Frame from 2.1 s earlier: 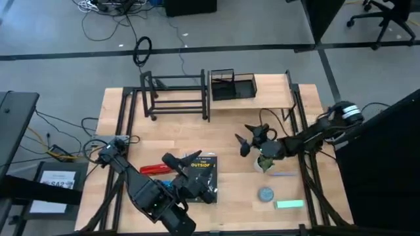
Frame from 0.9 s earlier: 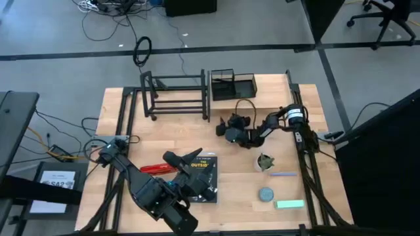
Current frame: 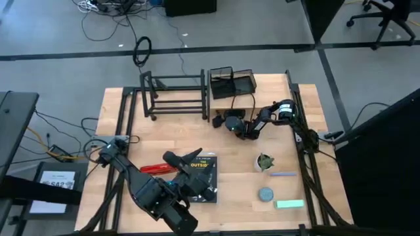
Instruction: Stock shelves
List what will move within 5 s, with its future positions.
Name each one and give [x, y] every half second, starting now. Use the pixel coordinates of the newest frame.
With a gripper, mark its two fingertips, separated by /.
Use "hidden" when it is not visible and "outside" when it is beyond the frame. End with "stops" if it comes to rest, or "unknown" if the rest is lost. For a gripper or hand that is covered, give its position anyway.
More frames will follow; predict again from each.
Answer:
black mesh desk organizer: [232, 83] [232, 83] [233, 83] [233, 83] [233, 83] [233, 79] [232, 77] [232, 74] [232, 77] [233, 83] [233, 85]
right gripper: [217, 110]/[230, 105] [217, 110]/[230, 105] [218, 113]/[230, 106] [218, 116]/[229, 107] [219, 115]/[229, 107] [218, 112]/[228, 104] [218, 109]/[230, 103] [217, 104]/[230, 100] [219, 106]/[231, 102] [221, 119]/[233, 113] [232, 118]/[242, 111]

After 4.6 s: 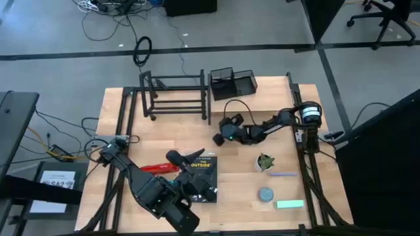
wooden shelf with black legs: [251, 96] [250, 98] [250, 101] [249, 103] [254, 132] stops
black mesh desk organizer: [233, 84] [233, 86] [232, 87] [232, 89] [239, 113] [237, 115] [236, 117] [236, 117] [236, 117] [236, 117] [239, 119]
left gripper: [215, 163]/[205, 149] [217, 161]/[206, 147] [218, 158]/[207, 145] [219, 156]/[208, 144] [219, 156]/[208, 143] [222, 148]/[209, 137] [215, 142]/[203, 132] [216, 128]/[206, 119] [222, 117]/[214, 106] [227, 112]/[218, 98] [220, 111]/[215, 101]
right gripper: [221, 123]/[233, 116] [234, 116]/[245, 109] [247, 110]/[256, 103] [261, 104]/[268, 96] [263, 117]/[273, 110] [247, 97]/[255, 92] [234, 100]/[243, 94] [243, 97]/[252, 92] [249, 101]/[257, 96] [250, 106]/[258, 100] [251, 110]/[259, 105]

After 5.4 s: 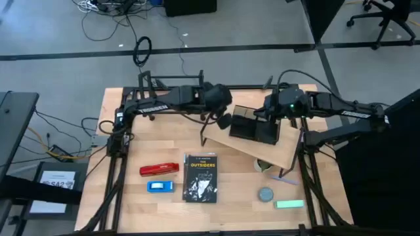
left gripper: [221, 110]/[216, 100] [228, 114]/[223, 104] [235, 117]/[231, 107] [241, 120]/[237, 110] [243, 119]/[240, 109] [243, 119]/[240, 108] [239, 130]/[239, 115] [243, 133]/[242, 119] [247, 137]/[246, 123] [248, 138]/[248, 125] [249, 139]/[250, 126]
right gripper: [253, 113]/[262, 109] [248, 112]/[256, 109] [242, 111]/[251, 109] [238, 109]/[247, 109] [239, 109]/[248, 109] [239, 108]/[248, 109] [241, 110]/[249, 111] stops

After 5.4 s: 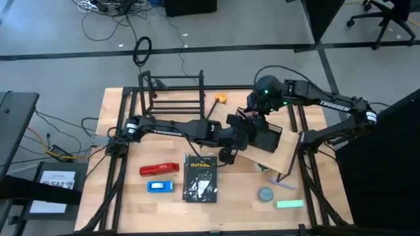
black mesh desk organizer: [257, 131] [256, 131] [259, 133] [253, 127] [251, 118] [253, 121] [257, 129] stops
left gripper: [249, 140]/[251, 127] [248, 142]/[251, 129] [251, 138]/[253, 127] [249, 134]/[249, 123] [243, 133]/[241, 120] [243, 136]/[240, 123] [245, 140]/[243, 127] [240, 142]/[238, 127] [231, 143]/[227, 127] [221, 122]/[218, 105] [220, 94]/[217, 81]
right gripper: [243, 111]/[251, 114] [242, 112]/[251, 115] [249, 115]/[257, 115] [249, 112]/[257, 113] [250, 126]/[255, 117] [254, 130]/[257, 119] [258, 128]/[259, 119] [257, 125]/[257, 117] [261, 132]/[261, 122] [276, 128]/[275, 117] [275, 130]/[273, 118]

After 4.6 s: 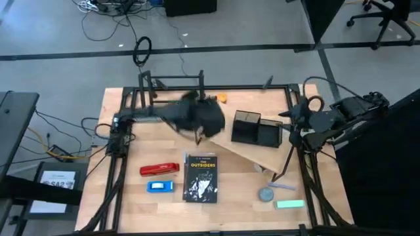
wooden shelf with black legs: [247, 136] [247, 136] [247, 136] [247, 136] [247, 136] [247, 136] [247, 136] [247, 136] [246, 137] [247, 141] [258, 146]
black mesh desk organizer: [257, 129] [257, 129] [257, 129] [257, 129] [257, 129] [257, 129] [257, 129] [257, 129] [256, 130] [257, 134] [268, 140]
black metal rack: [173, 95] [173, 95] [173, 95] [171, 95] [166, 95] [162, 95] [159, 95] stops
The Outsiders book: [201, 179] [201, 179] [201, 179] [201, 179] [201, 179] [201, 179] [201, 179] [201, 179] [201, 179] [202, 182] [204, 192]
left gripper: [219, 117]/[216, 100] [221, 88]/[217, 76] [221, 82]/[216, 73] [217, 83]/[210, 75] [207, 88]/[202, 79] [202, 93]/[197, 84] [203, 98]/[199, 88] [205, 102]/[201, 93] [208, 108]/[205, 98] [211, 112]/[210, 101] [217, 113]/[217, 101]
right gripper: [280, 127]/[278, 115] [274, 131]/[272, 119] [273, 131]/[270, 118] [274, 130]/[269, 116] [273, 130]/[269, 116] [273, 132]/[269, 118] [274, 137]/[271, 123] [274, 141]/[273, 128] [273, 161]/[272, 150] [280, 169]/[278, 157] [290, 158]/[288, 147]

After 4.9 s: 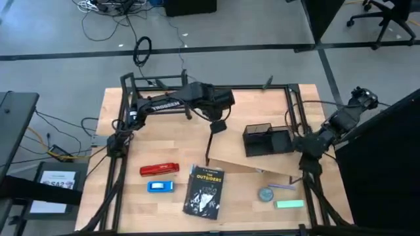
The Outsiders book: [204, 192] [204, 192] [204, 192] [204, 192] [204, 192] [204, 192] [204, 193] [204, 197] [204, 201] [203, 202] [200, 203]
small orange toy: hidden [221, 98] [220, 99] [204, 112] [203, 113] [203, 114] [203, 116] [204, 122] [205, 127] stops
left gripper: [216, 117]/[216, 106] [220, 95]/[222, 85] [217, 100]/[226, 94] [218, 100]/[227, 93] [210, 104]/[220, 98] [203, 108]/[214, 102] [199, 112]/[210, 107] [199, 116]/[212, 112] [200, 121]/[213, 117] stops
right gripper: [292, 157]/[289, 146] [283, 163]/[284, 149] [276, 159]/[275, 146] [275, 158]/[274, 146] [274, 158]/[274, 145] stops

